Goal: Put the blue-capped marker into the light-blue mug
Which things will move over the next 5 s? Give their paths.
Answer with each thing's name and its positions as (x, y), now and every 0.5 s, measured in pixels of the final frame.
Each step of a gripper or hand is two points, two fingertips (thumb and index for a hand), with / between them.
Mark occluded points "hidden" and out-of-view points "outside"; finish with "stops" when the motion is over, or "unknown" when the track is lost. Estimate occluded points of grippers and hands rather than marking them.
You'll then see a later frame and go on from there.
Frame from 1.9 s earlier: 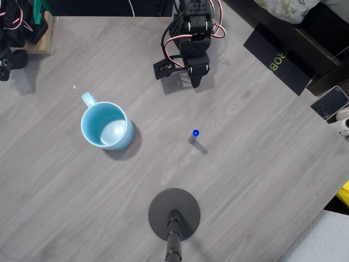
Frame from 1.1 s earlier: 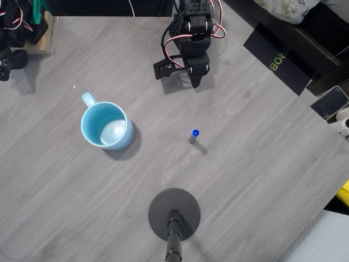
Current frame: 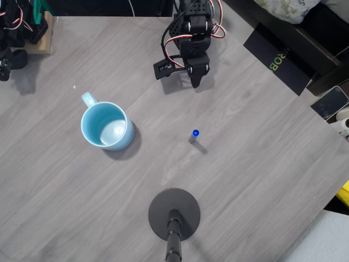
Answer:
blue-capped marker: (194, 136) (194, 136) (194, 136) (194, 136) (194, 136) (194, 136) (194, 136) (192, 136) (190, 137) (188, 143) (182, 141)
human hand: outside outside (10, 51)/(19, 55) (1, 61)/(8, 73) outside outside outside outside outside outside outside
gripper: (193, 88)/(193, 88) (193, 88)/(193, 88) (196, 88)/(196, 88) (184, 91)/(189, 93) (173, 109)/(189, 112) (185, 105)/(205, 106) (168, 126)/(189, 130) (180, 134)/(200, 136) (185, 141)/(200, 142) (185, 149)/(188, 149) (180, 149)/(183, 150)

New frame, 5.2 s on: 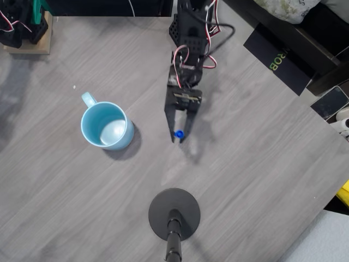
blue-capped marker: (180, 137) (141, 125) (115, 115) (101, 113) (101, 120) (105, 127) (108, 132) (106, 136) (105, 135) (109, 122) (111, 126)
gripper: (175, 144)/(178, 144) (134, 132)/(137, 134) (105, 119)/(109, 121) (87, 112)/(90, 114) (88, 127)/(90, 129) (95, 133)/(97, 135) (95, 133)/(98, 135) (95, 133)/(106, 141) (108, 130)/(117, 136) (166, 122)/(166, 122) (177, 125)/(177, 125)

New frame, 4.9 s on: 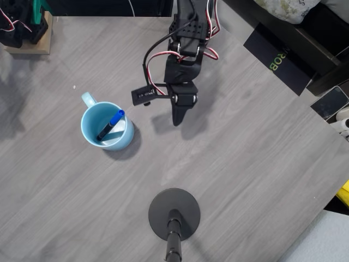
human hand: outside outside (4, 70)/(5, 84) (13, 65)/(17, 79) outside outside outside outside outside outside outside
gripper: (175, 127)/(175, 127) (181, 120)/(182, 121) (185, 107)/(185, 107) (191, 102)/(191, 102) (192, 92)/(192, 92) (191, 87)/(191, 87) stops

